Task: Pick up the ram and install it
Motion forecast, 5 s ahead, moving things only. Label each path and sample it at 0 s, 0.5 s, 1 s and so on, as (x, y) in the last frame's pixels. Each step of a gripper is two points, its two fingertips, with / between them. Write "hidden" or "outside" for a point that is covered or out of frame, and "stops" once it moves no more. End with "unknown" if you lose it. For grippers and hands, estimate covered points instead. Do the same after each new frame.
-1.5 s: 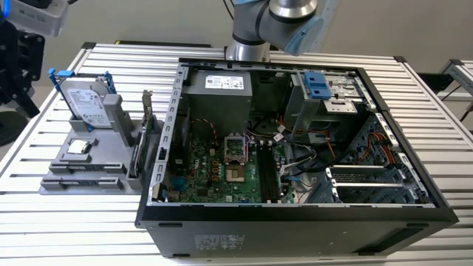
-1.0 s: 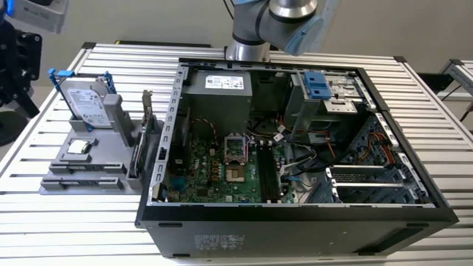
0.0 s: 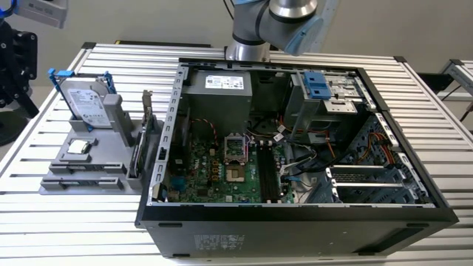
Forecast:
gripper: (29, 113)/(29, 113) (29, 113)/(29, 113) (31, 114)/(31, 114) (34, 115)/(34, 115) (37, 117)/(37, 117) (41, 120)/(41, 120) (43, 122)/(43, 122) (45, 123)/(45, 123) stops

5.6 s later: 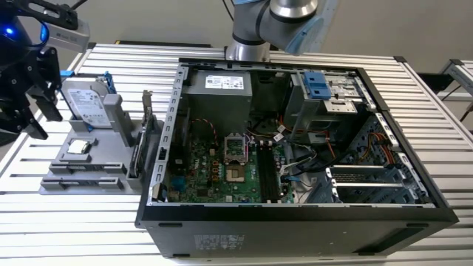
gripper: (48, 127)/(48, 127) (50, 129)/(50, 129) (63, 104)/(27, 148) (64, 105)/(29, 148) (66, 107)/(33, 151) (68, 109)/(35, 153) (69, 112)/(37, 155) (70, 113)/(38, 157) (71, 115)/(40, 158) (72, 116)/(41, 160) (73, 118)/(43, 161)

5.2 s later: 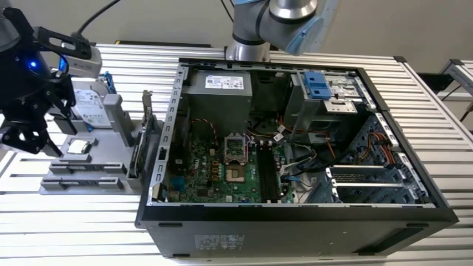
gripper: (73, 119)/(43, 162) (75, 120)/(45, 163) (76, 121)/(48, 164) (77, 123)/(49, 165) (78, 124)/(50, 166) (78, 124)/(50, 166) (79, 125)/(52, 167) (80, 127)/(54, 168) stops

